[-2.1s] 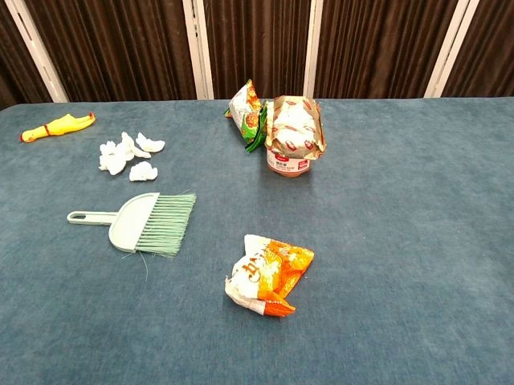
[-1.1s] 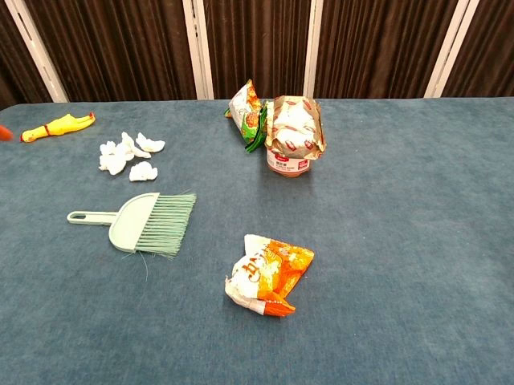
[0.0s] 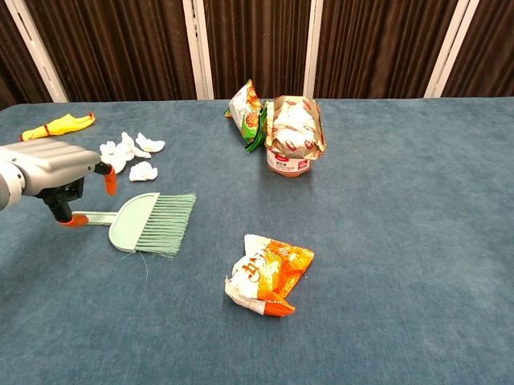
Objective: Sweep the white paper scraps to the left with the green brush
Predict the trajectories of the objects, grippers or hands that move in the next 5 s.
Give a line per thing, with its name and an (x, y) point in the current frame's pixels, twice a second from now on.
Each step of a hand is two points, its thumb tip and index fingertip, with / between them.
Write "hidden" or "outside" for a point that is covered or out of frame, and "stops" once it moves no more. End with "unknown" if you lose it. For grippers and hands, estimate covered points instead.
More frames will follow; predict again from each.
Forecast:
green hand brush: (138, 222) (138, 223) (137, 224) (128, 222) (118, 183) (125, 142) (143, 134) (131, 141) (98, 142) (52, 117) (112, 111)
small white paper wad: (143, 172) (143, 172) (143, 172) (143, 172) (143, 172) hidden (143, 172) (139, 171) (133, 171) (122, 161) (128, 159)
crumpled white paper scrap: (112, 159) (112, 159) (112, 159) (112, 159) (112, 159) hidden (112, 159) (112, 158) (111, 158) (101, 154) (104, 155)
large white paper scrap: (130, 148) (130, 148) (130, 148) (130, 148) (130, 148) hidden (130, 148) hidden hidden (108, 140) (118, 142)
five-fingered robot hand: (87, 220)/(112, 194) (93, 231)/(108, 212) (95, 233)/(106, 214) (88, 221)/(96, 206) (74, 162)/(84, 150) (84, 123)/(91, 112) (107, 118)/(112, 108) (97, 127)/(101, 117) (63, 132)/(65, 122) (13, 98)/(17, 87) (78, 96)/(80, 84)

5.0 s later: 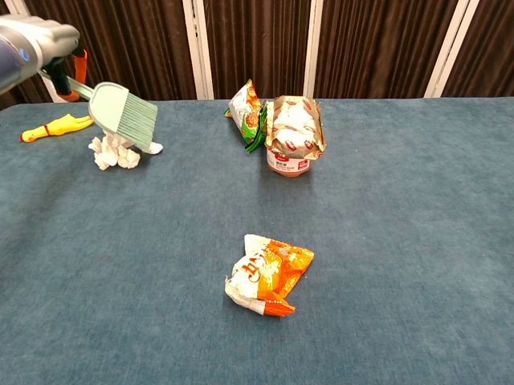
green hand brush: (112, 111) (112, 139) (26, 140) (2, 99) (89, 105) (148, 123) (155, 134) (93, 138) (47, 126) (97, 111) (104, 136)
curved white paper scrap: (148, 145) (148, 145) (153, 144) (148, 145) (149, 145) (149, 145) (149, 145) hidden (117, 144) (127, 143) hidden
small white paper wad: (128, 159) hidden (103, 163) (100, 165) (98, 165) (98, 165) (98, 165) (91, 165) (84, 165) (93, 165) (93, 165)
crumpled white paper scrap: (104, 155) (104, 155) (76, 167) (55, 169) (69, 167) stops
large white paper scrap: (118, 142) hidden (75, 152) (55, 149) stops
five-fingered robot hand: (78, 96)/(80, 84) (78, 128)/(80, 117) outside outside (51, 94)/(51, 83) (116, 115)/(115, 103) (123, 125)/(123, 114) (105, 136)/(105, 125) outside (62, 102)/(61, 91) (71, 131)/(69, 120)

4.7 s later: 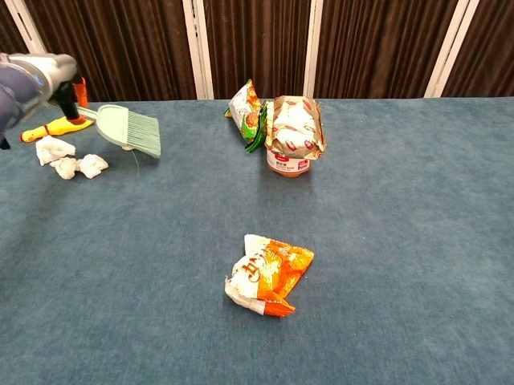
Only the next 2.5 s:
green hand brush: (118, 127) (95, 143) (16, 134) (4, 96) (53, 184) (74, 265)
curved white paper scrap: (127, 143) hidden (110, 141) stops
small white paper wad: (93, 165) (93, 165) (82, 169) stops
five-fingered robot hand: (85, 119)/(84, 108) (61, 140)/(59, 128) outside outside (11, 195)/(23, 176) (2, 209)/(23, 166)

